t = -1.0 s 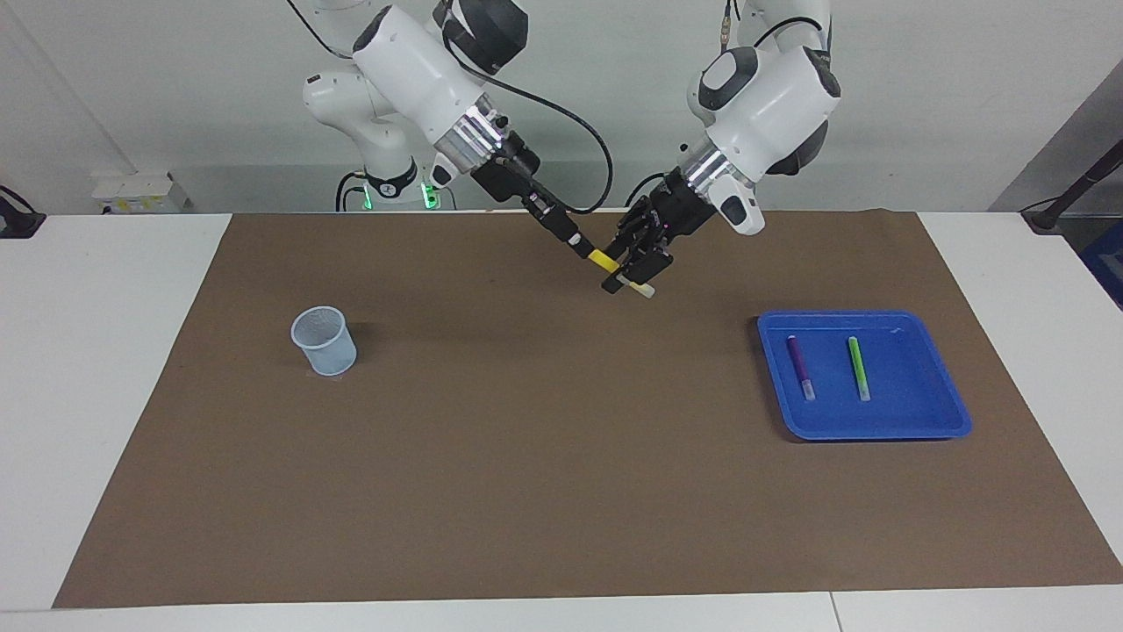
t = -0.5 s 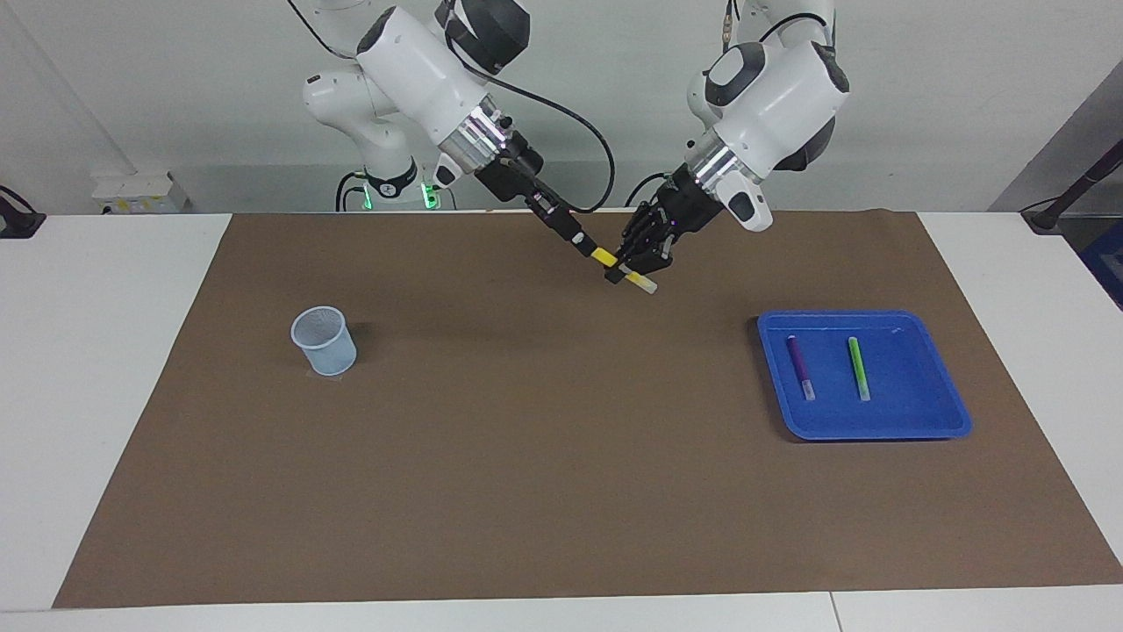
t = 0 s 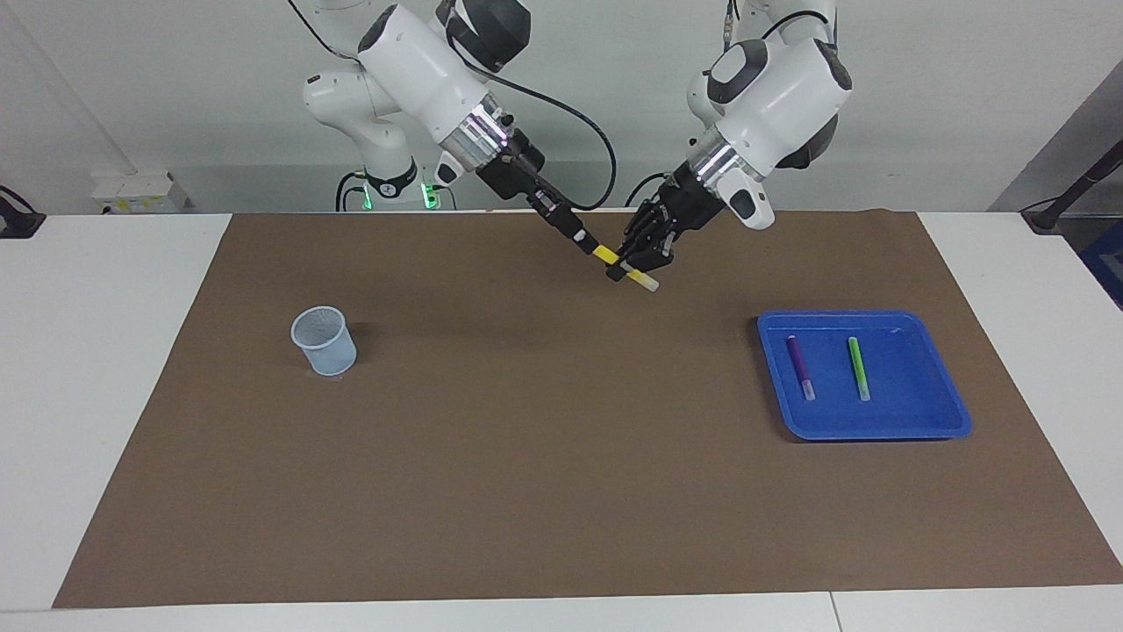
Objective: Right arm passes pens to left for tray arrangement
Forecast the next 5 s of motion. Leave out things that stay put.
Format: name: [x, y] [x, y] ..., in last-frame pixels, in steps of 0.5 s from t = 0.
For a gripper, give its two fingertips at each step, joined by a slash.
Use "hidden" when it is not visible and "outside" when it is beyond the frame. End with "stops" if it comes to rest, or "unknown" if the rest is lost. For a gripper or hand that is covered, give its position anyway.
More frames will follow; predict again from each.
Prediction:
yellow pen: [621, 265] [624, 258] [676, 256] [757, 258] [852, 261] [890, 282] [909, 318] [905, 345] [892, 368] stops
robot's left gripper: [612, 276]/[611, 270] [612, 271]/[612, 264] [668, 266]/[672, 261] [761, 266]/[768, 263] [851, 265]/[861, 264] [896, 299]/[906, 299] [905, 336]/[915, 336] [894, 360]/[902, 359] [886, 375]/[895, 374] [873, 377]/[909, 373] [880, 374]/[927, 370]
robot's right gripper: [590, 246]/[593, 249] [586, 243]/[594, 251] [529, 246]/[557, 263] [417, 253]/[462, 265] [340, 257]/[394, 261] [302, 275]/[360, 274] [299, 279]/[357, 277] [297, 274]/[355, 272] [266, 242]/[326, 242] [242, 237]/[304, 237] [245, 248]/[306, 248]

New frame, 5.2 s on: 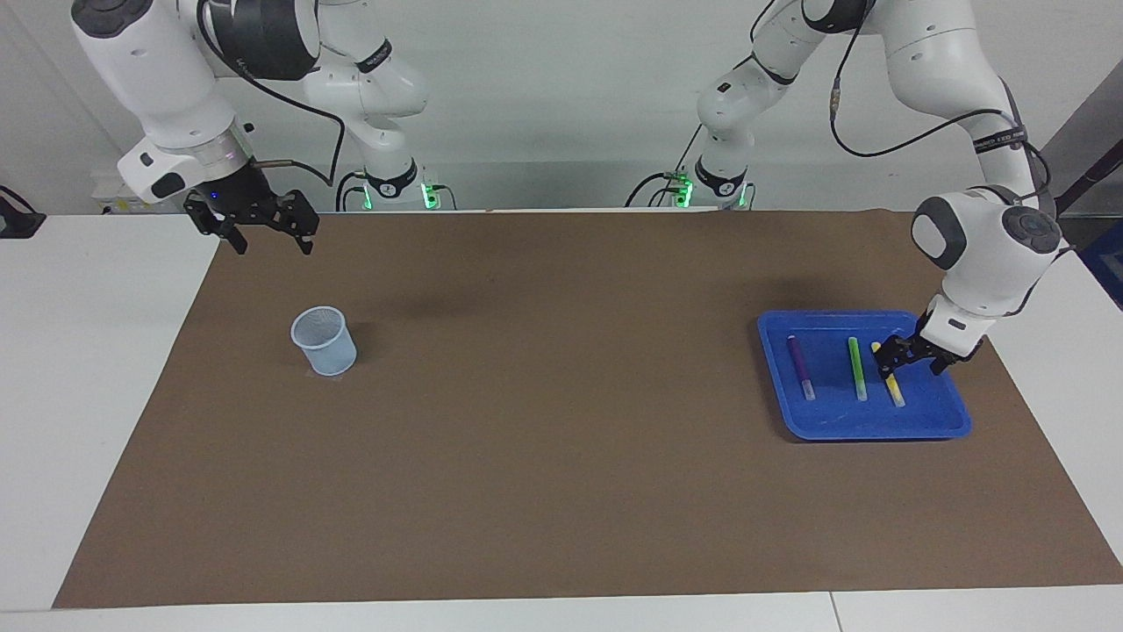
robot's left gripper: [887, 376]/[935, 371] [883, 360]/[934, 353] [869, 330]/[920, 318] [871, 292]/[924, 279] [888, 267]/[940, 249] [874, 259]/[930, 247] [854, 253]/[912, 247] [846, 250]/[902, 246] [848, 242]/[905, 237] stops

